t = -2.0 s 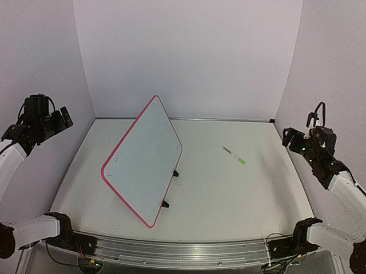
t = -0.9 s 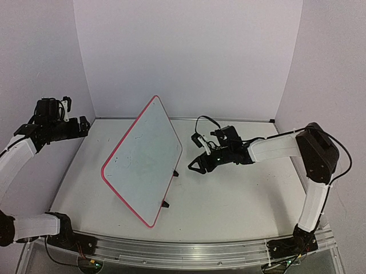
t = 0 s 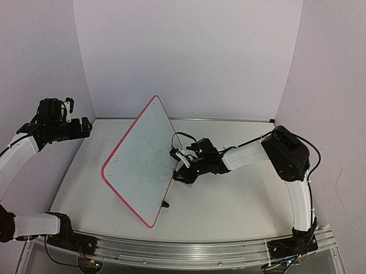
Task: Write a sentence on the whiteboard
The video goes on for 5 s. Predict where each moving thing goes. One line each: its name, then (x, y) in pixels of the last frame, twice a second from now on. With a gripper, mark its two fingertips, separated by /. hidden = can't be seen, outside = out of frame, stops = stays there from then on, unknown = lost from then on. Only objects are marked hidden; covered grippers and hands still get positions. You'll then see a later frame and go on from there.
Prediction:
pink-framed whiteboard: (146, 160) (143, 157) (157, 149) (188, 137) stops
right gripper: (173, 178)/(175, 174) (172, 176)/(173, 174) (186, 177)/(189, 175) (201, 173)/(205, 172) (205, 173)/(212, 172) (228, 164)/(234, 162) (247, 162)/(250, 160) (246, 156)/(247, 153) (240, 156)/(241, 152) (238, 160)/(241, 157) (239, 159)/(241, 157)

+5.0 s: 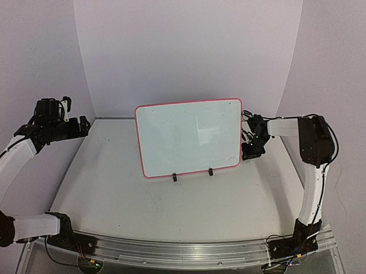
white marker pen: hidden hidden (242, 156) (243, 157) (250, 157) (253, 146) (228, 126) (187, 127) (187, 123) (186, 123) (184, 126)
green marker cap: hidden hidden (247, 164) (249, 166) (253, 167) (254, 159) (228, 143) (189, 148) (187, 143) (185, 143) (183, 147)
left gripper: (90, 126)/(88, 124) (91, 126)/(89, 124) (92, 126)/(90, 124) (92, 126)/(91, 125) (94, 127)/(93, 126) (104, 125)/(102, 124) (139, 124)/(138, 122) (181, 132)/(181, 129) (186, 130)/(186, 128) (188, 130)/(188, 128) (187, 134)/(187, 132)
right gripper: (239, 159)/(241, 157) (242, 160)/(244, 158) (246, 163)/(249, 162) (245, 165)/(248, 163) (250, 165)/(253, 164) (251, 155)/(254, 155) (226, 139)/(227, 137) (186, 144)/(186, 142) (184, 139)/(184, 137) (183, 139)/(183, 137) (181, 142)/(182, 139)

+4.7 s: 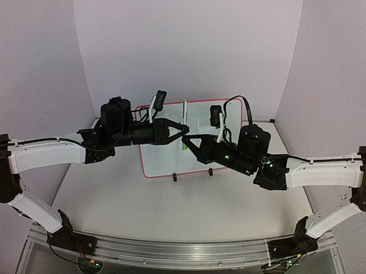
white marker pen: (185, 123) (183, 130) (182, 149) (182, 174) (182, 182) (182, 183) (182, 181) (188, 166) (195, 151) (200, 140) (202, 146)
green marker cap: (185, 143) (182, 150) (176, 168) (170, 192) (168, 199) (167, 200) (168, 197) (171, 179) (175, 161) (178, 147) (179, 152)
left gripper: (188, 130)/(188, 128) (187, 137)/(187, 135) (184, 157)/(184, 154) (181, 183)/(181, 180) (180, 192)/(180, 189) (179, 192)/(179, 190) (179, 190)/(179, 187) (180, 176)/(180, 173) (181, 161)/(181, 159) (182, 150)/(181, 148) (183, 154)/(182, 152)
right gripper: (182, 139)/(183, 137) (180, 144)/(182, 141) (181, 153)/(182, 150) (183, 165)/(183, 162) (183, 173)/(182, 170) (183, 175)/(181, 172) (185, 175)/(183, 172) (192, 160)/(191, 157) (200, 145)/(200, 143) (206, 135)/(206, 132) (208, 138)/(208, 136)

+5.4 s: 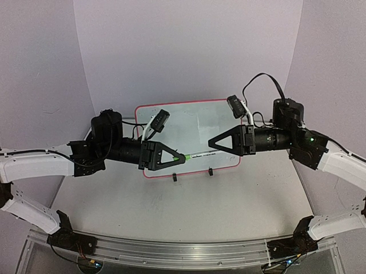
white marker pen: (205, 154) (206, 159) (207, 161) (207, 160) (206, 160) (206, 159) (208, 156) (219, 145) (224, 145) (222, 150) (219, 154)
green marker cap: (182, 158) (184, 161) (185, 163) (185, 162) (185, 162) (184, 161) (174, 156) (152, 166) (146, 192) (149, 201) (152, 211)
left gripper: (185, 160)/(185, 158) (187, 163)/(187, 161) (188, 165)/(188, 162) (188, 164)/(188, 162) (187, 164)/(187, 161) (187, 163)/(187, 161) (177, 159)/(177, 156) (154, 168)/(154, 166) (147, 191)/(147, 188) (149, 194)/(149, 191) (150, 196)/(150, 194)
right gripper: (209, 144)/(209, 142) (206, 152)/(206, 149) (204, 158)/(204, 154) (203, 160)/(203, 157) (202, 160)/(202, 157) (202, 159)/(202, 157) (205, 155)/(205, 153) (218, 145)/(218, 143) (222, 145)/(223, 143) (219, 150)/(219, 148) (216, 154)/(216, 152)

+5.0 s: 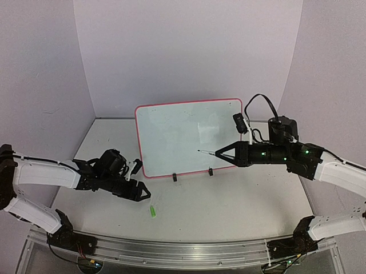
white marker pen: (219, 155) (211, 157) (188, 145) (176, 139) (175, 134) (166, 127) (162, 121) (161, 120) (162, 125) (162, 129) (163, 134)
left gripper: (150, 196)/(150, 194) (142, 154)/(143, 151) (137, 130)/(138, 127) (138, 127)/(139, 125) stops
right gripper: (216, 155)/(216, 152) (207, 157)/(207, 155) (185, 145)/(185, 143) (173, 139)/(173, 137) (172, 133)/(172, 131) (163, 127)/(163, 125) (159, 120)/(159, 119) (158, 120)/(158, 118) (158, 124)/(158, 122) (158, 129)/(158, 127) (160, 134)/(160, 133)

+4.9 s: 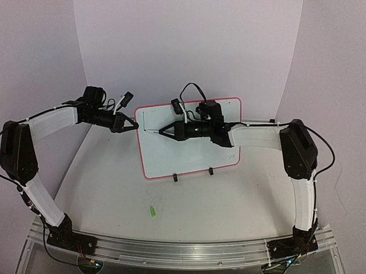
white marker pen: (162, 132) (166, 138) (169, 134) (173, 128) (170, 126) (171, 131) (171, 131) (172, 130) (173, 128) (173, 125) (174, 121)
right gripper: (159, 132)/(159, 131) (163, 138)/(163, 136) (166, 134)/(166, 133) (169, 127)/(169, 125) (167, 125)/(167, 123) (167, 130)/(167, 129) (168, 131)/(168, 129) (169, 130)/(169, 129) (169, 128)/(169, 127) (170, 125)/(170, 124) (171, 121)/(171, 119)

